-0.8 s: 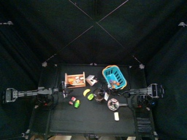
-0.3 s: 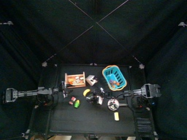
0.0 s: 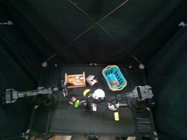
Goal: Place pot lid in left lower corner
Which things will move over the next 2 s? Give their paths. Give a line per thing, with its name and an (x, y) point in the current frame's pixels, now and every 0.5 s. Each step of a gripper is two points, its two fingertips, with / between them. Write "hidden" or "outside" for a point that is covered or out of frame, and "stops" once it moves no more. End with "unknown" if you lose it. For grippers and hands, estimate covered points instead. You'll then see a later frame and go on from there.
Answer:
glass pot lid: (85, 105) (77, 114) (76, 114) (75, 115) (74, 116)
robot's right gripper: (85, 107)/(85, 102) (78, 115)/(77, 111) (74, 118)/(73, 113) (73, 119)/(72, 113) (73, 120)/(73, 112)

